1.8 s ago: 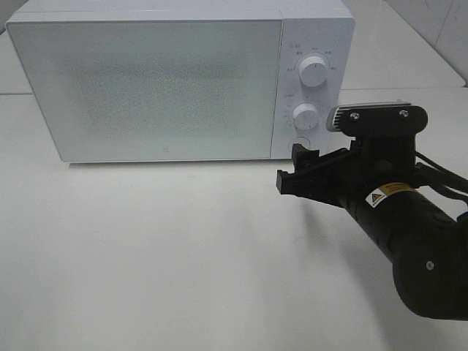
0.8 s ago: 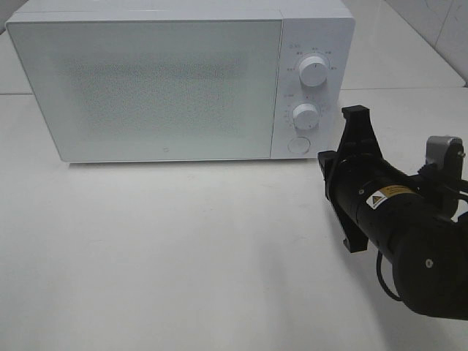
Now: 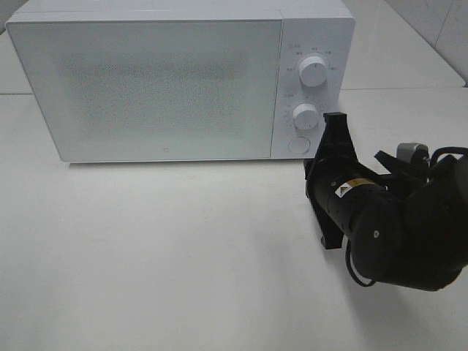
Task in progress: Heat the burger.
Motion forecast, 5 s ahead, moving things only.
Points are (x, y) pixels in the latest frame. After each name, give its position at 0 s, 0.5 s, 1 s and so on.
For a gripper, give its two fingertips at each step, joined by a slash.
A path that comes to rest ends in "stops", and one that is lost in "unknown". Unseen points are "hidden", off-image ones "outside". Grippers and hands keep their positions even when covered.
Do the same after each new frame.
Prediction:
white microwave door: (152, 92) (152, 92) (152, 92) (152, 92) (147, 99) (121, 132) (102, 151) (98, 154) stops
right gripper: (307, 166)/(307, 161) (298, 150)/(298, 145) (298, 149)/(298, 144) (298, 148)/(298, 143) (298, 147)/(298, 142) (297, 146)/(297, 142) (297, 146)/(297, 141) (295, 153)/(295, 148) (276, 159)/(277, 154) (284, 192)/(287, 189) (314, 211)/(318, 209)

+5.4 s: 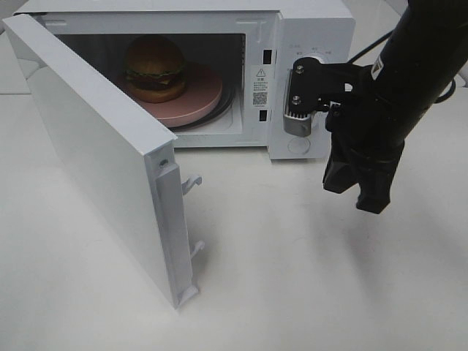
pink plate: (165, 93) (165, 93) (165, 93) (165, 93) (165, 93) (165, 93) (165, 93) (165, 93) (165, 93) (168, 93) (175, 92)
burger: (154, 69) (154, 69) (154, 69) (154, 69) (154, 69) (154, 69) (154, 69) (154, 69) (154, 69) (157, 68) (167, 67)
right gripper: (328, 187)/(332, 186) (325, 184)/(319, 174) (307, 195)/(317, 177) (279, 170)/(296, 155) (251, 156)/(265, 143) (223, 148)/(233, 134) (196, 140)/(201, 125) (189, 134)/(194, 118) (188, 129)/(192, 113) (187, 125)/(192, 109) (188, 127)/(193, 114)

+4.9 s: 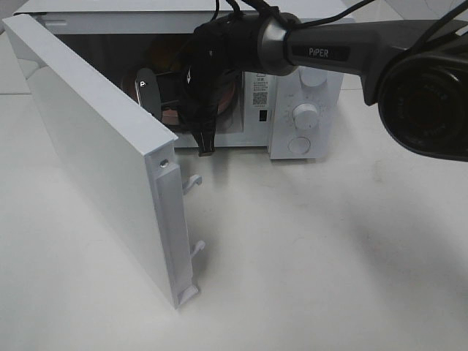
pink plate: (178, 91) (166, 96) (161, 99) (168, 101) (184, 111) (207, 131) (233, 151) (284, 165) (342, 173) (407, 188) (461, 185)
burger: (170, 66) (158, 71) (152, 74) (159, 74) (175, 82) (197, 97) (223, 112) (273, 119) (328, 120) (393, 133) (456, 134)
right gripper: (189, 127)/(194, 113) (187, 126)/(191, 116) (190, 126)/(192, 117) (201, 127)/(203, 118) (222, 139)/(223, 131) (248, 164)/(247, 156) (281, 191)/(278, 182) (334, 219)/(329, 208) (374, 239)/(367, 224) outside outside

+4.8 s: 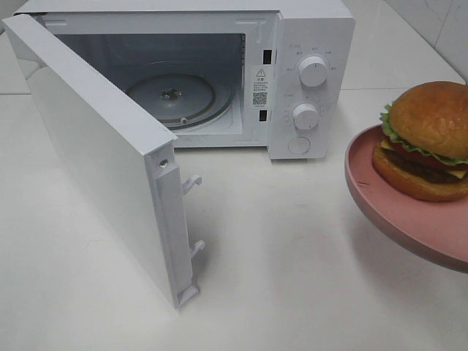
pink plate: (446, 197) (467, 179) hidden hidden hidden hidden hidden (467, 247) (467, 246) stops
burger: (432, 141) (467, 130) hidden hidden hidden hidden hidden hidden hidden hidden hidden
right gripper: outside outside outside outside (467, 254)/(467, 245) (467, 260)/(467, 250) (467, 266)/(467, 256) (462, 270)/(466, 258) (453, 266)/(467, 250) (446, 251)/(467, 235) (422, 232)/(465, 224)

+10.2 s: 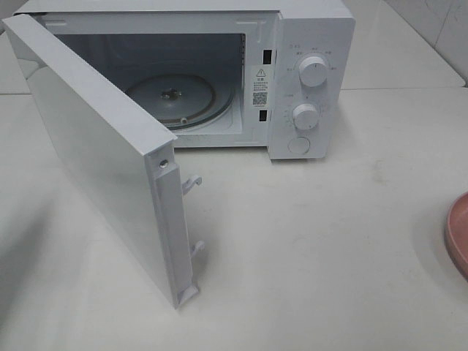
white microwave door: (98, 154) (100, 152) (135, 126) (150, 103) (152, 97) (152, 94) stops
left gripper: outside (56, 110)/(58, 115) (93, 99)/(96, 104) (142, 81)/(146, 84) (170, 76)/(174, 79) (192, 75)/(196, 78) (214, 75)/(218, 78) (256, 107)/(262, 110) (256, 142)/(262, 147) (234, 152)/(241, 158) (185, 158)/(193, 164)

